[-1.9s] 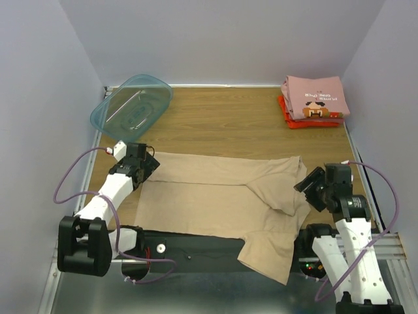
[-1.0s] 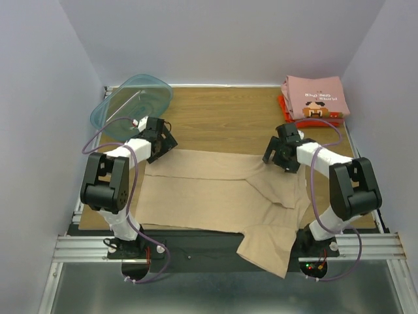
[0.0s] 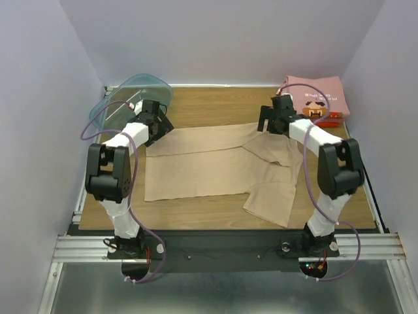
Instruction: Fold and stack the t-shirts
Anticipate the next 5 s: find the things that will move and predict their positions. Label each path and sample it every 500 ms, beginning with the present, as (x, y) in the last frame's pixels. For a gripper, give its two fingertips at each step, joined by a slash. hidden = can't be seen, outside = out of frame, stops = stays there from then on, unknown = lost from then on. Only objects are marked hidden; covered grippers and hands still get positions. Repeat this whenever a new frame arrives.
beige t-shirt: (229, 166) (229, 166) (229, 166) (229, 166) (229, 166) (229, 166) (228, 166) (227, 163) (223, 158) (224, 151) (224, 148)
robot's left gripper: (154, 141)/(170, 130) (145, 185)/(160, 170) (145, 202)/(157, 184) (151, 193)/(151, 193) (152, 192)/(152, 192) (153, 192)/(153, 192) (153, 191)/(153, 191) (153, 191)/(153, 191) (154, 181)/(154, 181) (152, 171)/(152, 171) (149, 161)/(149, 161)
robot's right gripper: (262, 128)/(282, 131) (271, 147)/(291, 153) (272, 154)/(292, 162) (272, 164)/(291, 173) (261, 205)/(282, 213) (266, 214)/(286, 223) (276, 217)/(276, 217) (273, 194)/(273, 194) (279, 158)/(279, 158) (283, 136)/(283, 136) (281, 126)/(281, 126)

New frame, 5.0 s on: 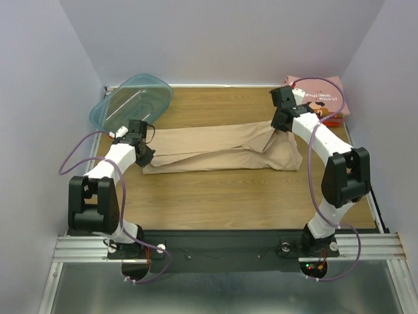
beige t-shirt: (224, 148) (223, 147) (223, 147) (223, 147) (223, 147) (223, 147) (222, 147) (212, 143) (211, 154) (212, 158) (212, 158)
robot's left gripper: (149, 161)/(149, 161) (138, 161)/(152, 146) (141, 162)/(156, 146) (141, 172)/(156, 156) (142, 173)/(157, 158) (143, 169)/(159, 155) (157, 151)/(173, 139) (168, 166)/(185, 155) (219, 204)/(237, 195) (226, 189)/(247, 181) (164, 203)/(184, 191)
robot's right gripper: (281, 126)/(281, 126) (266, 120)/(279, 124) (258, 133)/(278, 140) (247, 143)/(264, 149) (238, 128)/(255, 134) (238, 117)/(255, 122) (262, 146)/(282, 152) (240, 125)/(258, 123) (215, 113)/(228, 106) (214, 101)/(228, 96) (222, 163)/(240, 162)

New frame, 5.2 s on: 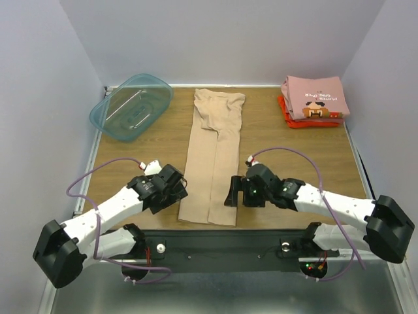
beige t-shirt: (212, 158) (212, 158) (214, 158) (219, 159) (220, 161) (220, 156) (220, 143) (220, 137) stops
robot's left gripper: (163, 206)/(183, 195) (170, 208)/(190, 198) (174, 207)/(194, 197) (182, 223)/(202, 215) (196, 225)/(196, 225) (202, 209)/(202, 209) (200, 173)/(200, 173) (196, 151)/(196, 151) (193, 144)/(193, 144) (184, 145)/(203, 136) (164, 180)/(182, 169)
robot's right gripper: (224, 205)/(243, 205) (222, 223)/(242, 224) (231, 221)/(232, 221) (246, 222)/(246, 222) (248, 223)/(248, 223) (244, 212)/(244, 212) (244, 170)/(244, 170) (241, 145)/(241, 145) (240, 138)/(240, 138) (230, 138)/(250, 142) (216, 157)/(233, 154)

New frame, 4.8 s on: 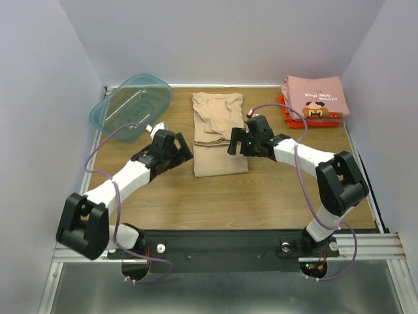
beige t-shirt: (219, 135) (219, 135) (219, 135) (219, 135) (219, 134) (220, 136) (226, 148) (227, 157) (226, 148) (225, 145) (222, 143)
robot's left gripper: (173, 164)/(192, 155) (158, 174)/(176, 162) (148, 162)/(162, 151) (169, 168)/(185, 159) (188, 177)/(200, 171) (197, 172)/(197, 172) (210, 189)/(210, 189) (214, 187)/(214, 187) (202, 151)/(202, 151) (195, 135)/(195, 135) (184, 131)/(201, 122)
robot's right gripper: (227, 152)/(246, 153) (208, 150)/(225, 146) (207, 125)/(225, 124) (230, 143)/(248, 147) (238, 167)/(254, 174) (244, 171)/(245, 172) (256, 187)/(256, 187) (266, 174)/(266, 174) (258, 134)/(258, 134) (246, 117)/(246, 117) (233, 115)/(252, 118)

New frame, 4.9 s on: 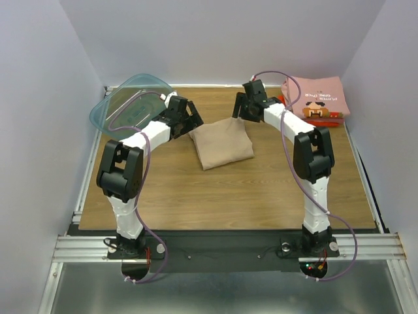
beige t-shirt: (222, 143) (222, 143) (222, 143) (226, 140) (244, 128) (281, 102) (296, 87) (304, 84) (308, 92) (310, 93) (313, 94)
robot's left gripper: (185, 131)/(202, 122) (178, 151)/(196, 142) (169, 173)/(187, 163) (162, 175)/(179, 163) (157, 175)/(175, 163) (156, 173)/(175, 161) (157, 170)/(176, 159) (159, 157)/(178, 146) (155, 148)/(173, 140) (151, 146)/(169, 138) (150, 146)/(169, 138)
robot's right gripper: (234, 115)/(249, 118) (235, 131)/(253, 132) (236, 143)/(248, 142) (240, 141)/(241, 141) (258, 117)/(259, 117) (292, 87)/(293, 86) (310, 73)/(312, 73) (321, 74)/(323, 74) (330, 85)/(332, 85) (334, 86)/(336, 86) (328, 93)/(344, 94)

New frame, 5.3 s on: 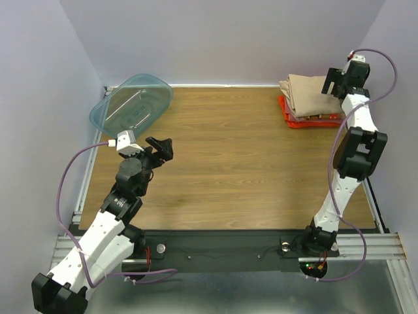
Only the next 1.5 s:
robot's left gripper: (151, 147)/(169, 139) (150, 150)/(169, 142) (154, 162)/(170, 152) unknown
robot's right gripper: (327, 87)/(349, 91) (306, 85)/(327, 91) (291, 153)/(308, 162) unknown

